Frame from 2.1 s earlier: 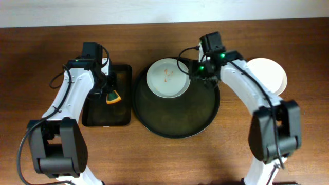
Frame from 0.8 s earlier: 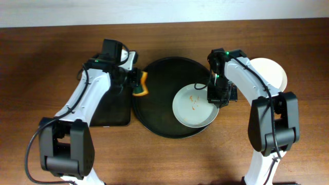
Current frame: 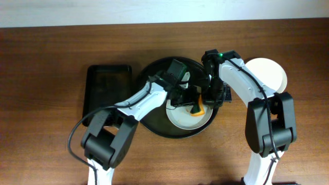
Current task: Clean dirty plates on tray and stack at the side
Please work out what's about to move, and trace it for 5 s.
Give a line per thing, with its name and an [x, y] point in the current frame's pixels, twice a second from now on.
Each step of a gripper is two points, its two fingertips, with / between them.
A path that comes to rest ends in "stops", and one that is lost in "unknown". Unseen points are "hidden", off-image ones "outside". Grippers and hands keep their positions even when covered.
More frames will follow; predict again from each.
white plate: [190, 107] [190, 107] [199, 98] [208, 89] [217, 69] [221, 61] [220, 69] [273, 66] [268, 72] [264, 77] [264, 77]
green and orange sponge: [197, 105] [181, 102] [155, 95] [128, 87] [122, 86] [122, 86] [122, 86] [122, 86] [118, 88] [114, 93] [114, 93]
robot's left gripper: [198, 103]/[198, 103] [179, 101]/[179, 101] [168, 97]/[168, 97] [124, 81]/[124, 81] [121, 81]/[121, 81] [121, 81]/[121, 81] [121, 81]/[121, 81] [121, 81]/[121, 81] [113, 81]/[113, 81] [115, 90]/[115, 90] [115, 88]/[115, 88]
robot's right gripper: [212, 109]/[212, 109] [212, 109]/[212, 109] [210, 109]/[211, 109] [224, 90]/[224, 90] [227, 67]/[227, 67] [231, 59]/[231, 58] [242, 67]/[243, 67] [295, 79]/[295, 79] [277, 88]/[284, 96] [222, 88]/[233, 89] [222, 88]/[233, 90]

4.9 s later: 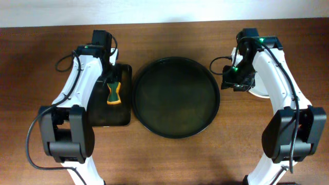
robot's left gripper: [113, 80]/[113, 80] [115, 89]/[116, 89] [109, 94]/[122, 94] [84, 118]/[114, 120] [84, 118]/[114, 120] [84, 119]/[114, 120] [84, 119]/[114, 120] [84, 119]/[114, 120] [84, 119]/[114, 120] [83, 113]/[112, 114] [85, 118]/[113, 118]
robot's right gripper: [222, 88]/[233, 90] [222, 89]/[233, 90] [229, 80]/[248, 81] [245, 103]/[277, 105] [239, 93]/[268, 94] [239, 108]/[266, 109] [233, 113]/[259, 112] stops

